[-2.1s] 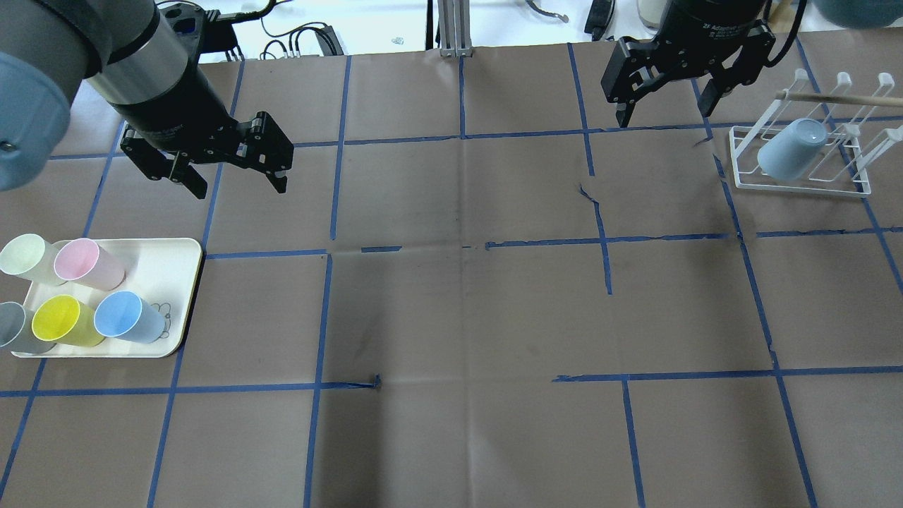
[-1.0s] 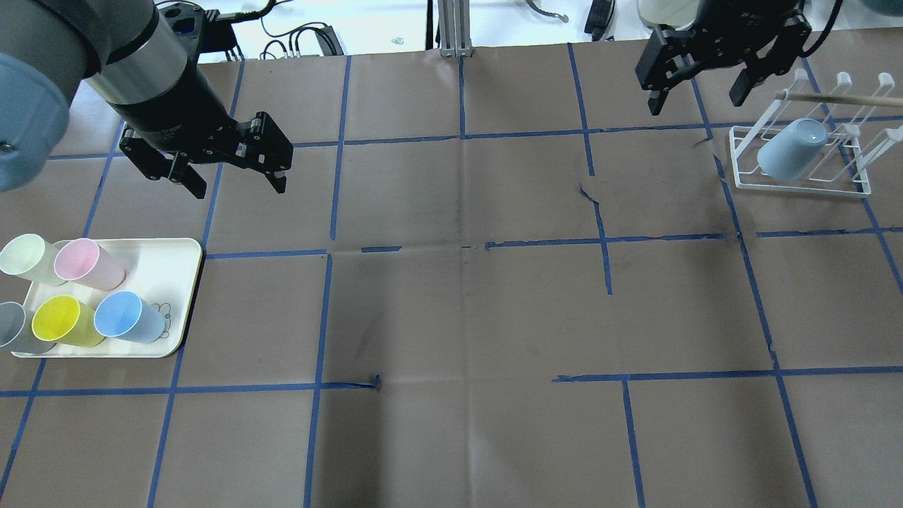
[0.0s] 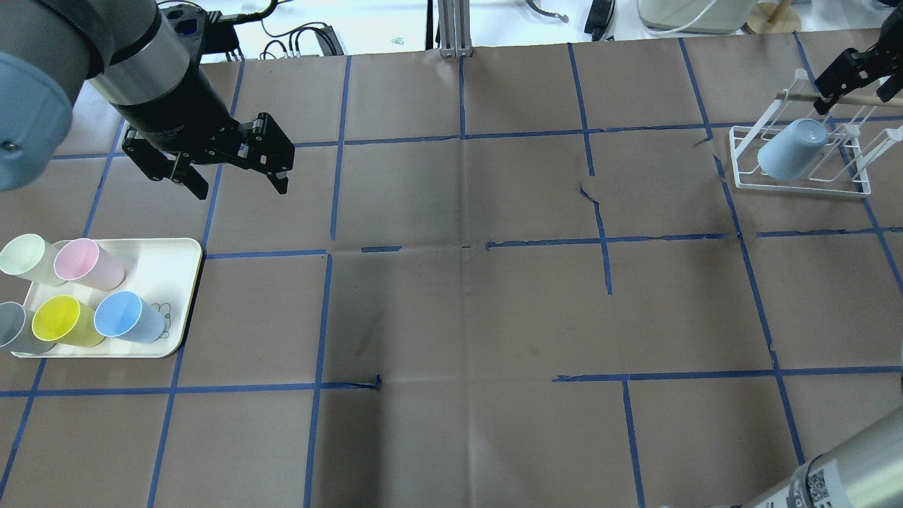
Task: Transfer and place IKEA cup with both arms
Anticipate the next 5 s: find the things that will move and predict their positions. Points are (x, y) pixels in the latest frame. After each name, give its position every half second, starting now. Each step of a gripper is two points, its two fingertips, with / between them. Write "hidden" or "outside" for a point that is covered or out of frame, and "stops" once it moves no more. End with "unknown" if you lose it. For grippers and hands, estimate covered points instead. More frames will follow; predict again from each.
light blue cup: (792, 148) (792, 148) (792, 148) (792, 148) (792, 148) (801, 135) (819, 112) (767, 101) (699, 94) (606, 80) (519, 74)
robot's left gripper: (209, 193)/(281, 188) (206, 193)/(279, 188) (206, 193)/(279, 188) (207, 195)/(280, 190) (207, 195)/(280, 190) (209, 195)/(281, 190) (210, 194)/(282, 190) (209, 194)/(281, 189) (207, 194)/(279, 189) (217, 198)/(286, 192) (227, 219)/(281, 200)
robot's right gripper: (822, 106)/(880, 95) (796, 133)/(850, 125) (782, 146)/(834, 137) (778, 147)/(828, 138) (779, 145)/(815, 139) (786, 133)/(823, 125) (805, 105)/(846, 96) (796, 92)/(837, 86) (703, 79)/(727, 96) (608, 49)/(621, 88) (524, 41)/(536, 92)

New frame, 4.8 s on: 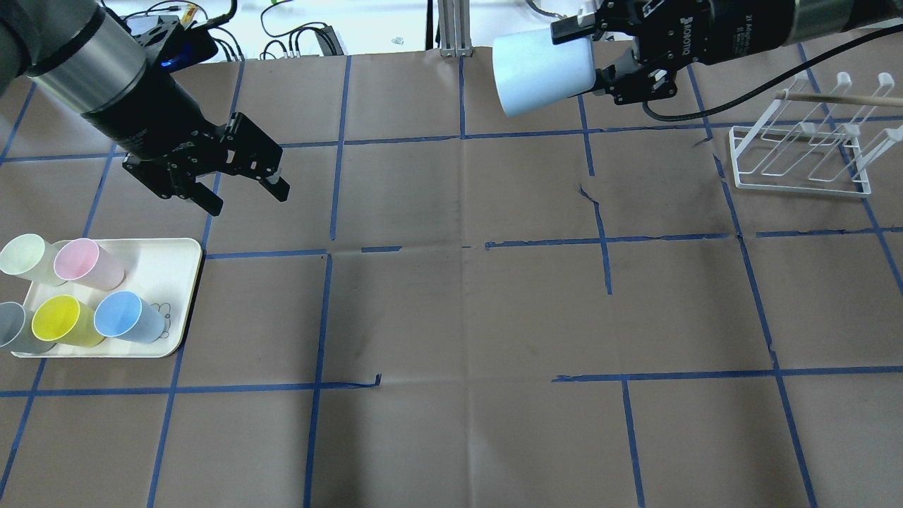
light blue cup: (543, 71) (479, 79) (468, 83) (464, 89) (462, 94) (459, 97) stops
robot's left gripper: (223, 210)/(285, 196) (221, 236)/(261, 210) (236, 231)/(246, 190) (265, 171)/(254, 110) (283, 155)/(264, 84) (318, 148)/(303, 75) (376, 122)/(363, 47) (406, 103)/(395, 27) (421, 95)/(414, 35) (426, 69)/(425, 65) (425, 68)/(424, 64)
robot's right gripper: (552, 38)/(563, 86) (490, 44)/(504, 98) (476, 49)/(492, 102) (474, 52)/(489, 105) (471, 61)/(487, 113) (467, 63)/(483, 115) (466, 63)/(482, 115) (464, 57)/(479, 110) (464, 55)/(478, 108) stops

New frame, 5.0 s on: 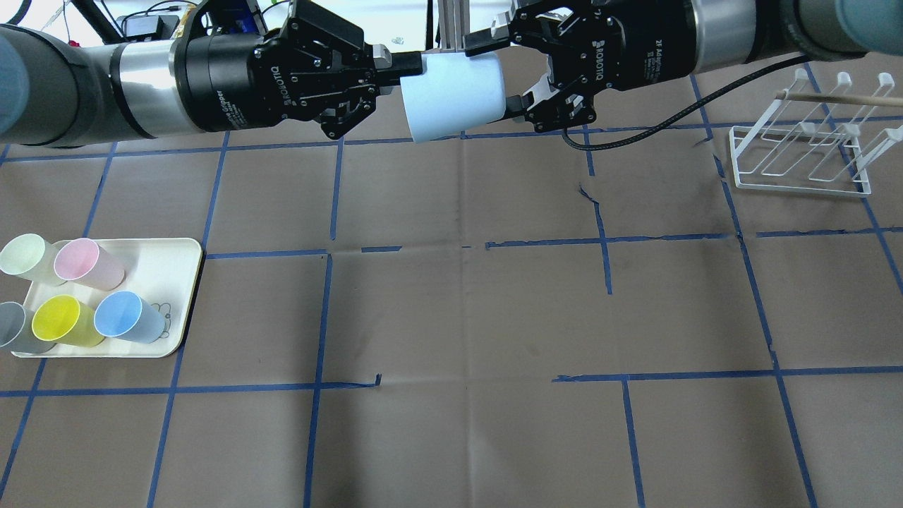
light blue cup: (453, 95) (446, 100) (394, 190) (261, 246) (170, 241) (128, 236) (132, 241) (138, 257) (146, 259) stops
robot's left gripper: (425, 68)/(424, 64) (419, 75)/(418, 72) (383, 169)/(384, 168) (275, 238)/(276, 238) (188, 231)/(190, 232) (142, 225)/(144, 225) (150, 233)/(152, 233) (152, 249)/(154, 249) (160, 251)/(161, 251) (143, 246)/(175, 247) (124, 219)/(179, 221)
robot's right gripper: (466, 51)/(481, 110) (476, 38)/(495, 114) (556, 76)/(585, 126) (661, 115)/(713, 128) (708, 97)/(772, 107) (647, 97)/(717, 108) (612, 98)/(684, 107) (609, 105)/(680, 111) (619, 104)/(691, 105) stops

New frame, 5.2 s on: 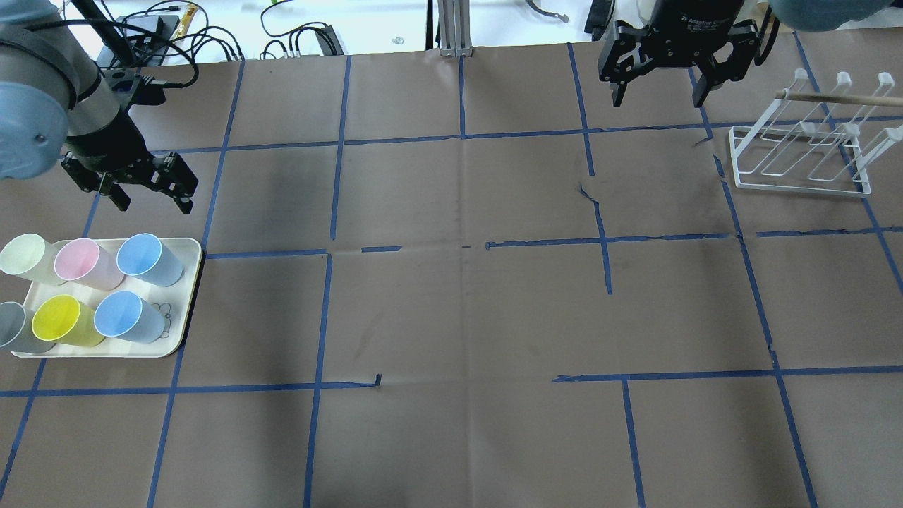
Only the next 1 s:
robot's left gripper: (130, 207)/(189, 210) (186, 186)/(254, 183) (195, 173)/(269, 170)

